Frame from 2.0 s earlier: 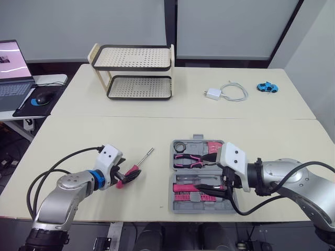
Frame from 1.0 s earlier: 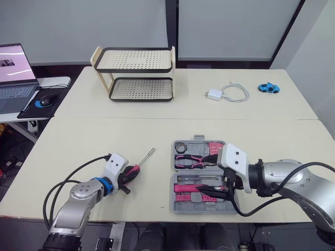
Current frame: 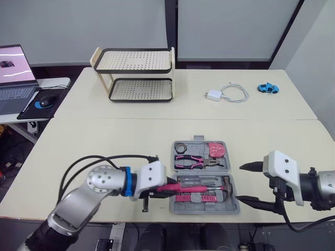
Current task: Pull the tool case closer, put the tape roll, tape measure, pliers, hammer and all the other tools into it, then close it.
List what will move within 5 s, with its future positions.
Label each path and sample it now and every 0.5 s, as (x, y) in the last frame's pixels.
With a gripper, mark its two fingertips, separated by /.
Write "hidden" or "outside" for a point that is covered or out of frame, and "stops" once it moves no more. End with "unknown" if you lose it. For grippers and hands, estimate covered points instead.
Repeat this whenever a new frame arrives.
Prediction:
pink-handled screwdriver: (180, 188) (198, 203) (202, 206) (207, 209) (205, 206) (203, 204) (204, 206) (205, 207) (204, 207) stops
left gripper: (178, 183)/(177, 192) (195, 199)/(195, 208) (200, 203)/(200, 211) (205, 206)/(205, 213) (204, 203)/(203, 210) (202, 201)/(202, 209) (203, 203)/(202, 210) (203, 204)/(203, 211) (203, 193)/(203, 212) (205, 197)/(206, 212) (207, 207)/(207, 210)
right gripper: (239, 168)/(235, 197) (247, 174)/(241, 202) (247, 176)/(242, 205) (248, 178)/(243, 207) (247, 178)/(242, 208) (246, 178)/(241, 207) (246, 178)/(241, 207) (245, 177)/(241, 207) (244, 175)/(239, 204) (242, 177)/(237, 206) (241, 180)/(238, 212)

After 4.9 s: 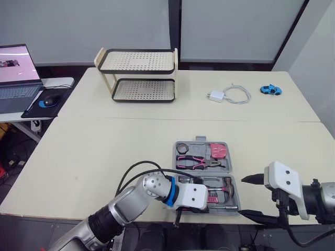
pink-handled screwdriver: (202, 208) (202, 208) (202, 208) (202, 208) (202, 208) (202, 208) (202, 208) (201, 208) (200, 209) (198, 216) (198, 219)
grey tool case: (204, 178) (204, 178) (204, 178) (204, 178) (204, 178) (204, 178) (204, 178) (203, 178) (203, 180) (202, 185) (202, 189)
black tape roll: (183, 149) (183, 149) (183, 149) (183, 149) (183, 149) (183, 149) (183, 149) (182, 149) (182, 149) (181, 153) (180, 156)
pink tape measure: (218, 151) (218, 151) (218, 151) (218, 151) (218, 151) (218, 151) (218, 151) (217, 151) (218, 152) (218, 156) (217, 159)
pink and black pliers: (198, 163) (198, 163) (198, 163) (198, 163) (198, 163) (198, 163) (198, 163) (197, 163) (197, 164) (196, 169) (195, 171)
pink-handled hammer: (205, 189) (205, 189) (205, 189) (205, 189) (205, 189) (205, 189) (205, 189) (204, 189) (204, 191) (203, 196) (202, 200)
left gripper: (208, 208)/(209, 211) (202, 205)/(201, 208) (201, 206)/(200, 209) (200, 201)/(200, 204) (169, 171)/(169, 173) (169, 168)/(169, 170) (173, 168)/(173, 171) (176, 170)/(175, 173) (178, 172)/(177, 174) (176, 177)/(176, 179) (175, 180)/(175, 182)
right gripper: (241, 180)/(237, 211) (240, 180)/(239, 215) (242, 182)/(242, 217) (243, 178)/(243, 212) (253, 165)/(249, 181) (244, 172)/(242, 175) (236, 174)/(235, 176) (232, 174)/(231, 176) (229, 174)/(228, 175) (228, 179)/(227, 180) (227, 182)/(226, 183)

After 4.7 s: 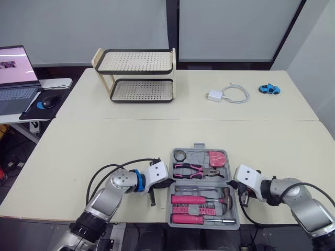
left gripper: (175, 180)/(175, 182) (175, 180)/(175, 182) (175, 180)/(175, 181) (175, 178)/(175, 179) (175, 177)/(174, 179) (175, 177)/(174, 179) (176, 182)/(176, 184) (181, 194)/(180, 197) (187, 201)/(186, 204) (193, 205)/(192, 207) (195, 205)/(194, 208)
right gripper: (228, 182)/(227, 184) (227, 182)/(226, 183) (227, 181)/(226, 183) (226, 180)/(225, 182) (226, 179)/(225, 181) (226, 179)/(224, 181) (228, 179)/(227, 180) (234, 178)/(233, 180) (238, 178)/(236, 180) (239, 179)/(238, 181) (241, 168)/(232, 173)

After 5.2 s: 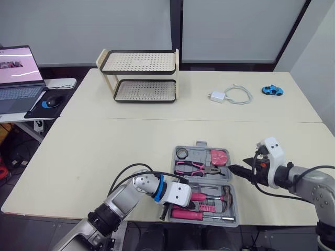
grey tool case: (203, 186) (203, 186) (203, 186) (203, 186) (200, 185) (198, 183) (196, 181) (195, 181) (197, 188) (202, 198) (202, 198)
black tape roll: (182, 153) (182, 153) (182, 153) (181, 154) (178, 154) (174, 152) (170, 151) (167, 153) hidden hidden hidden
pink tape measure: (219, 157) (219, 157) (219, 157) (218, 157) (214, 156) (210, 153) (209, 150) (209, 150) hidden hidden hidden
pink and black pliers: (197, 169) (197, 169) (197, 169) (196, 169) (193, 169) (190, 167) (187, 166) (185, 166) hidden hidden hidden
pink-handled hammer: (203, 197) (203, 197) (203, 197) (202, 196) (200, 195) (198, 193) (197, 192) (196, 192) hidden hidden hidden
left gripper: (196, 205)/(195, 208) (198, 207)/(198, 209) (198, 207)/(198, 209) (198, 207)/(198, 209) (196, 206)/(195, 209) (194, 205)/(194, 207) (194, 204)/(193, 207) (191, 204)/(191, 206) (172, 201)/(171, 204) (142, 198)/(142, 200) (149, 194)/(149, 197)
right gripper: (242, 160)/(228, 167) (237, 157)/(223, 161) (233, 158)/(219, 159) (228, 158)/(214, 157) (223, 158)/(209, 155) (220, 153)/(206, 152) (218, 146)/(203, 149) (218, 144)/(200, 152) (230, 160)/(217, 179) (247, 184)/(246, 215) (254, 184)/(254, 203)

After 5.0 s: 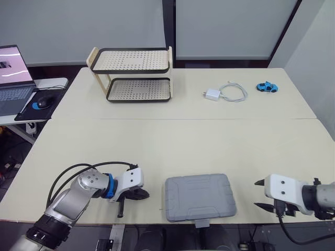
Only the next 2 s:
left gripper: (149, 194)/(149, 197) (167, 193)/(167, 196) (168, 192)/(168, 195) (157, 189)/(157, 192) (142, 185)/(142, 188)
right gripper: (254, 184)/(254, 203) (237, 201)/(236, 204) (237, 206)/(237, 209) (247, 199)/(246, 201) (258, 189)/(258, 191)

